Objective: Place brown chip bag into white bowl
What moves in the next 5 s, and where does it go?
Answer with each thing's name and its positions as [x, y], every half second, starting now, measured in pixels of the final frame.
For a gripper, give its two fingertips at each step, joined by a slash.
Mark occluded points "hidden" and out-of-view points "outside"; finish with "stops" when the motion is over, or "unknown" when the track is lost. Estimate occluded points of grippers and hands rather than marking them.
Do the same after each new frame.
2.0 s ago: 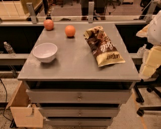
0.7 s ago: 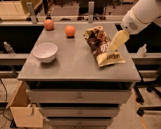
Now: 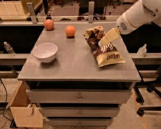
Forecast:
brown chip bag: [103, 46] [103, 46] [103, 47] [100, 45] [91, 40] [83, 36] [82, 36] [70, 35] [57, 31] [47, 28] [40, 26]
robot gripper: [99, 45]/[100, 37] [98, 45]/[99, 39] [98, 45]/[98, 41] [95, 43]/[95, 40] [89, 37]/[89, 34] [83, 34]/[83, 30] [81, 34]/[81, 30] [71, 31]/[70, 28] [59, 28]/[59, 25] [50, 25]/[50, 22] [43, 23]/[44, 20]

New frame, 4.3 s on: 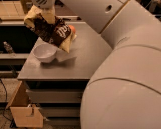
brown chip bag: [50, 29] [42, 27] [35, 25] [30, 23] [31, 22] [32, 21] [37, 22] [41, 25] [42, 30] [43, 35] [45, 38]
robot gripper: [52, 25]/[52, 22] [45, 24]/[46, 21] [39, 22]/[40, 19] [34, 20]/[36, 17] [35, 19]/[36, 16] [36, 19]/[37, 15] [40, 19]/[42, 16] [44, 23]/[45, 20] [45, 27]/[46, 24] [45, 32]/[47, 29] [46, 35]/[47, 31]

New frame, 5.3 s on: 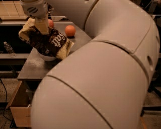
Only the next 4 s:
brown chip bag: [46, 39] [43, 40] [41, 41] [39, 42] stops
white bowl: [48, 51] hidden hidden hidden hidden [45, 52] stops
robot gripper: [46, 36]/[47, 33] [44, 41]/[47, 34] [41, 46]/[47, 36] [40, 48]/[46, 36] [39, 45]/[44, 33] [44, 39]/[49, 27] [46, 35]/[51, 23] [53, 34]/[58, 22] [63, 32]/[68, 21]

